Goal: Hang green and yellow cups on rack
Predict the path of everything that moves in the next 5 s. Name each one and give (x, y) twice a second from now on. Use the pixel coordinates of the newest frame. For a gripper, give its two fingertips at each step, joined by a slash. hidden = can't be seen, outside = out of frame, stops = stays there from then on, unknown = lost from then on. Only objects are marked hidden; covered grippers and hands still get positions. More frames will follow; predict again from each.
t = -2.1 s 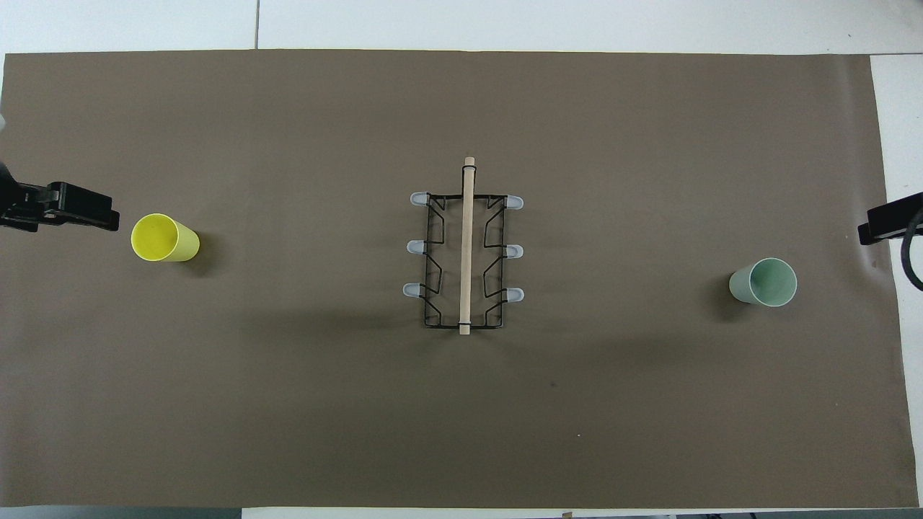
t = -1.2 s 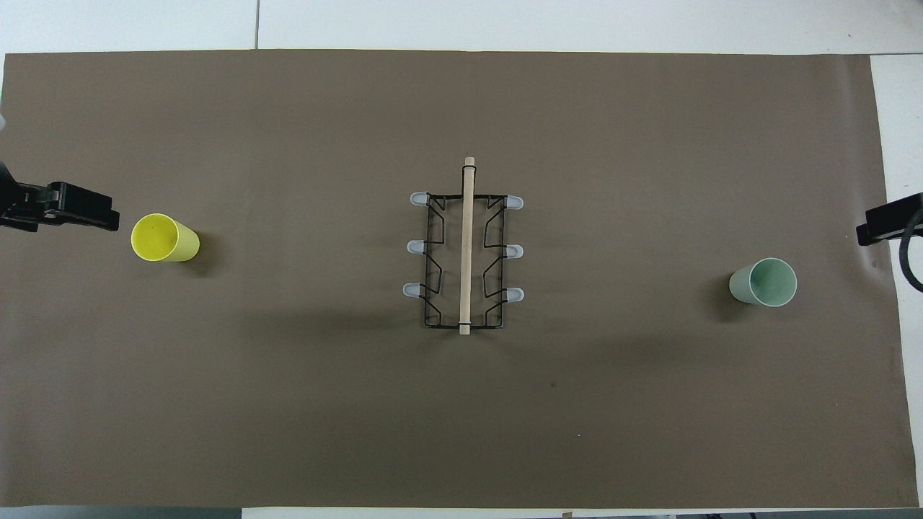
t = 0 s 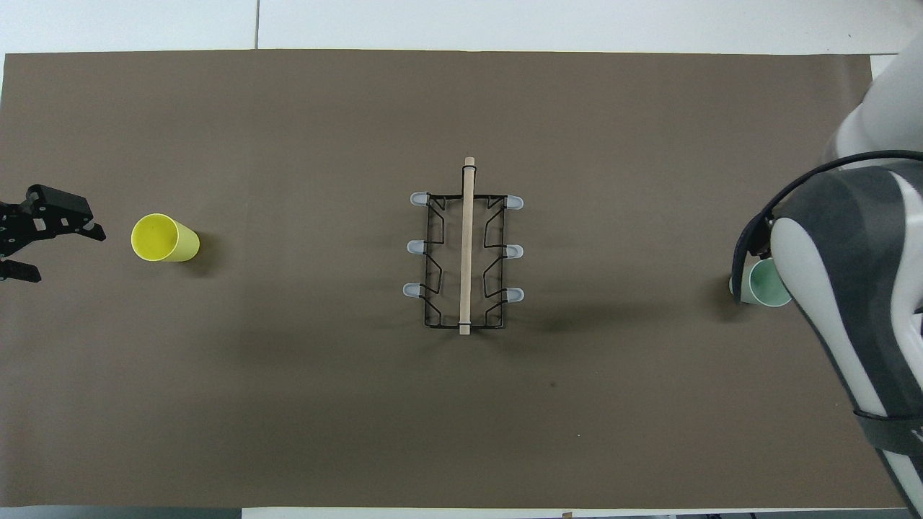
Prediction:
yellow cup: (164, 238) (164, 238) (164, 238) (164, 238) (170, 235) (168, 227) (159, 213) (183, 213) (256, 231) (300, 244) (331, 261)
green cup: (763, 283) hidden (763, 283) (763, 283) (763, 283) (763, 283) (763, 283) (765, 282) (768, 282) (773, 282) (782, 273)
robot's left gripper: (94, 232)/(35, 273) (107, 203)/(93, 261) (115, 212)/(114, 265) (140, 218)/(146, 267) (174, 209)/(183, 257) (175, 212)/(182, 246) (160, 196)/(169, 232) (178, 189)/(177, 232) (219, 198)/(205, 242) (289, 206)/(276, 251) (333, 230)/(316, 270)
robot's right gripper: (840, 227)/(765, 250) (770, 216)/(710, 251) (746, 247)/(719, 302) (700, 244)/(699, 299) (700, 251)/(707, 305) (711, 248)/(728, 299) (712, 255)/(722, 305) (730, 247)/(741, 297) (747, 250)/(759, 300) (764, 257)/(775, 307) (775, 258)/(785, 295)

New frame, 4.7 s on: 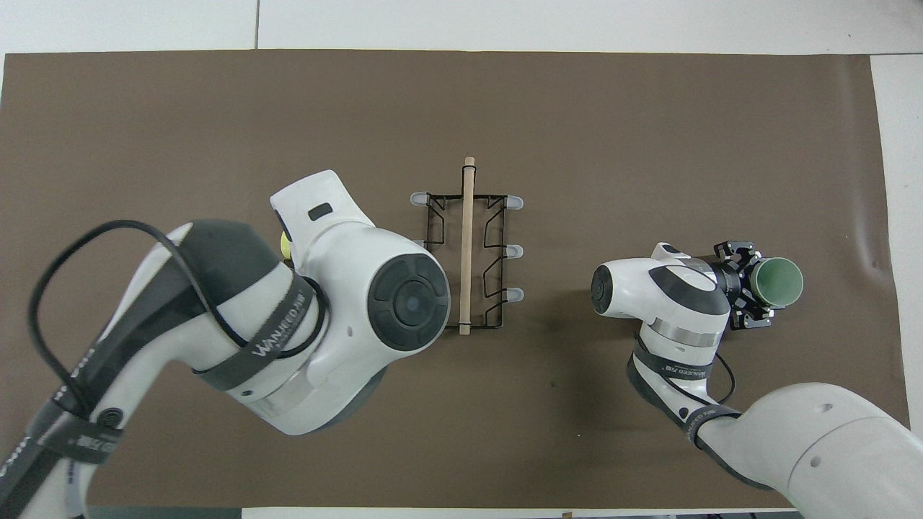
yellow cup: (307, 248) (354, 273) (387, 287) (412, 293) hidden (415, 290) stops
green cup: (776, 283) (789, 264) (871, 246) hidden (848, 244) (809, 263) (727, 280) (600, 270) (525, 281) (514, 279) (516, 285)
robot's left gripper: (307, 216)/(293, 259) (352, 247)/(332, 285) (390, 265)/(368, 302) (420, 267)/(392, 319) (416, 266)/(379, 322) (350, 233)/(287, 261) (254, 220)/(183, 235) (176, 220)/(103, 227) (121, 234)/(45, 235) stops
robot's right gripper: (769, 259)/(780, 303) (782, 250)/(790, 287) (854, 219)/(851, 260) (891, 227)/(867, 265) (900, 227)/(870, 261) (825, 254)/(795, 285) (717, 280)/(698, 312) (587, 255)/(565, 288) (514, 264)/(493, 299) stops

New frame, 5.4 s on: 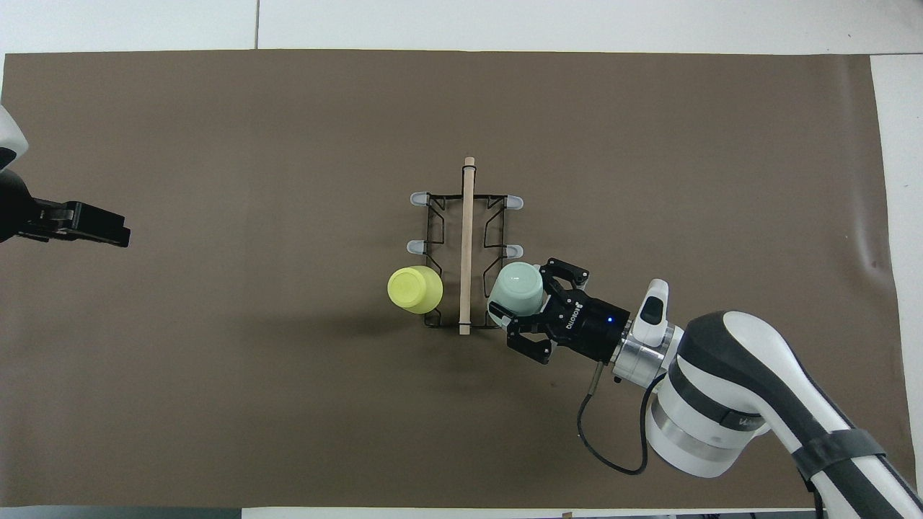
robot's right gripper: (509, 272)/(490, 306) (500, 280)/(482, 313) (501, 276)/(483, 314) (543, 253)/(524, 305) (711, 271)/(714, 330) (837, 293)/(854, 354) outside outside/(891, 294) (905, 263)/(831, 280) (884, 256)/(803, 259) (915, 247)/(829, 249)

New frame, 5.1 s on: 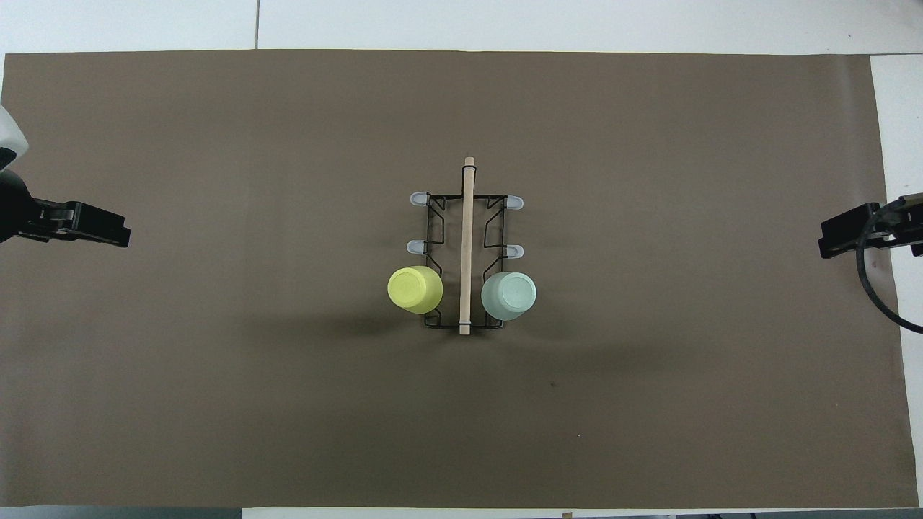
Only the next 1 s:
robot's right gripper: (914, 246)/(828, 248) outside/(836, 246) outside/(846, 235)

